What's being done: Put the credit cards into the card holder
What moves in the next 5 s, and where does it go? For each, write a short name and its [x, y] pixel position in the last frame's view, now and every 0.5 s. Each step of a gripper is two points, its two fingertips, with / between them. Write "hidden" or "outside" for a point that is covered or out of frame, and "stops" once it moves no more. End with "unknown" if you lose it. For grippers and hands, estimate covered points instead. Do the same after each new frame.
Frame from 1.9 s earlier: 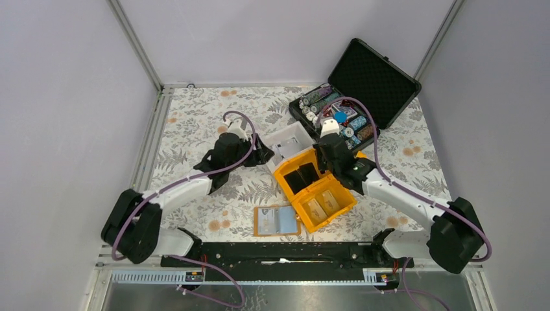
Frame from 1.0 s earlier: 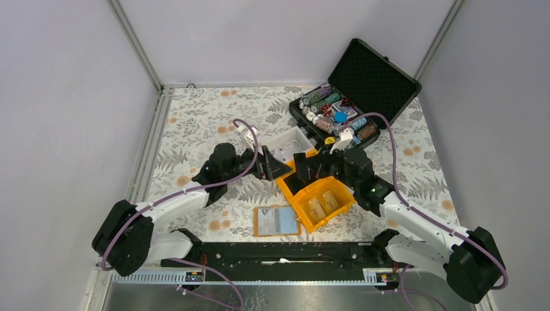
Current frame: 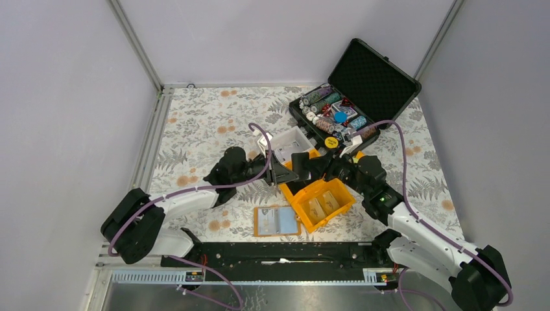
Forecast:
robot's left gripper: [298, 175]/[298, 175] [295, 173]/[295, 173] [295, 176]/[295, 177] [295, 179]/[295, 179] [295, 179]/[295, 179] [294, 179]/[295, 179] [293, 179]/[294, 179] [291, 181]/[291, 181] [292, 180]/[292, 180] [294, 170]/[297, 172] [285, 165]/[298, 172]
robot's right gripper: [304, 161]/[310, 159] [305, 163]/[314, 160] [307, 160]/[315, 158] [303, 158]/[308, 156] [302, 156]/[305, 155] [303, 156]/[305, 155] [303, 159]/[305, 157] [299, 163]/[301, 161] [298, 166]/[298, 166] [302, 160]/[302, 160] [311, 162]/[311, 162]

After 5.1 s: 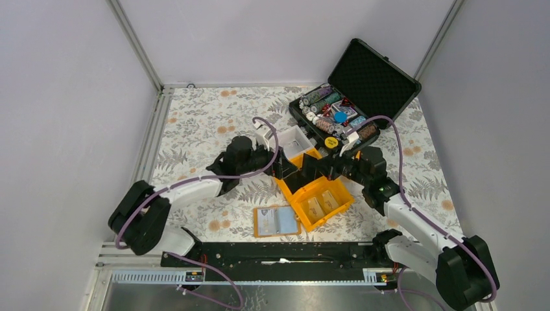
black credit card: [310, 167] [300, 181] [289, 196] [279, 207] [271, 215] [270, 220] [271, 220] [272, 221] [273, 221] stops
robot's left gripper: [283, 160]/[298, 168] [274, 176]/[285, 183] [277, 197]/[279, 200] [277, 207]/[277, 207] [264, 220]/[265, 219] [266, 221]/[266, 220] [268, 219]/[268, 219] [268, 220]/[269, 219] [269, 221]/[269, 220] stops
robot's right gripper: [312, 163]/[312, 163] [303, 177]/[303, 177] [287, 198]/[287, 198] [285, 200]/[288, 197] [290, 210]/[296, 208] [290, 220]/[295, 218] [297, 218]/[303, 216] stops

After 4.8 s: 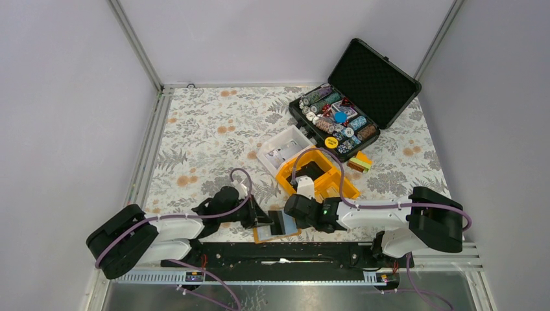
black credit card: [277, 223] [275, 223] [276, 223] [279, 224] [283, 224] [285, 223] [285, 221] [284, 220] [277, 217] [268, 212] [271, 212]
orange card holder: [276, 224] [276, 225] [276, 225] [275, 226] [275, 226] [275, 225] [276, 224] [275, 221] [269, 216] stops
robot's left gripper: [273, 222]/[273, 221] [264, 220]/[272, 217] [265, 224]/[271, 221] [276, 226]/[281, 224] [283, 220]/[288, 219] [258, 218]/[276, 214] [250, 230]/[264, 223] [255, 228]/[264, 222] [260, 220]/[262, 219] [254, 210]/[256, 210] [256, 210]/[266, 211]
robot's right gripper: [296, 219]/[301, 218] [296, 219]/[301, 218] [296, 219]/[301, 218] [296, 219]/[301, 218] [296, 219]/[301, 217] [290, 218]/[302, 214] [292, 222]/[301, 219] [293, 225]/[300, 223] [284, 224]/[291, 222] [287, 222]/[297, 220] [293, 221]/[304, 219]

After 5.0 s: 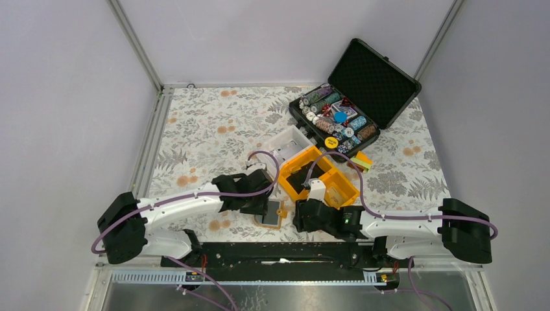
orange card holder: [269, 212] [271, 212] [273, 211] [273, 210] [272, 209] [272, 209] [272, 209] [272, 208] [273, 207] [273, 204] [268, 196]
robot's left gripper: [256, 210]/[266, 211] [268, 209]/[278, 210] [277, 211]/[283, 212] [271, 209]/[279, 208] [263, 204]/[270, 203] [265, 208]/[272, 206] [260, 208]/[272, 205] [260, 208]/[271, 204] [264, 207]/[266, 206] [267, 206]/[267, 206] [259, 194]/[259, 194]
robot's right gripper: [293, 221]/[304, 219] [291, 222]/[305, 219] [291, 220]/[305, 219] [285, 219]/[299, 218] [276, 215]/[290, 214] [271, 214]/[284, 214] [277, 217]/[280, 217] [276, 217]/[276, 217] [275, 216]/[275, 216] [269, 217]/[283, 217] [274, 184]/[291, 181]

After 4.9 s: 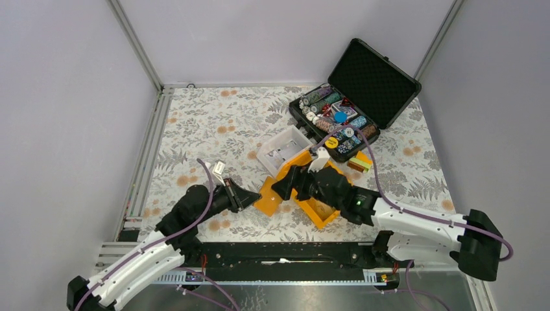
orange card holder: [269, 197] [265, 193] [263, 194] [264, 197] [265, 203] [266, 208] [266, 212] [265, 205] [259, 198] [245, 190] [239, 188]
robot's left gripper: [260, 195]/[260, 195] [254, 192]/[255, 192] [254, 193]/[254, 194] [250, 192]/[259, 196] [260, 198]/[265, 203] [265, 206]/[266, 207] [266, 208]/[266, 210] [263, 201]/[264, 202] [259, 196]/[260, 197] [241, 187]/[243, 187] [237, 186]/[239, 186]
robot's right gripper: [272, 186]/[289, 184] [275, 186]/[287, 179] [268, 189]/[277, 181] [270, 186]/[270, 186] [270, 193]/[270, 193] [273, 196]/[275, 185] [282, 209]/[280, 200] [284, 215]/[283, 210] [286, 203]/[288, 195] [274, 185]/[280, 184] [251, 183]/[257, 183]

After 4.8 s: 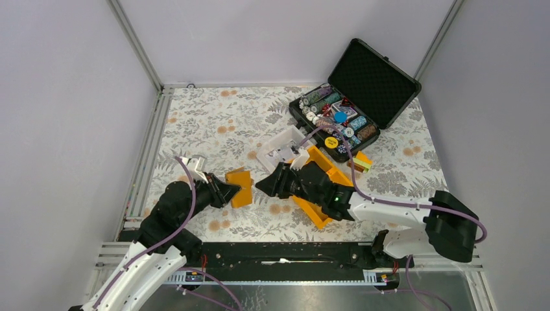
robot's right gripper: [256, 184]/[263, 184] [247, 182]/[251, 182] [252, 184]/[253, 184] [256, 186]/[256, 186] [245, 191]/[245, 191] [242, 192]/[242, 192] [241, 192]/[241, 192] [241, 191]/[241, 191] [241, 190]/[241, 190] [241, 190]/[241, 190] [237, 195]/[237, 195]

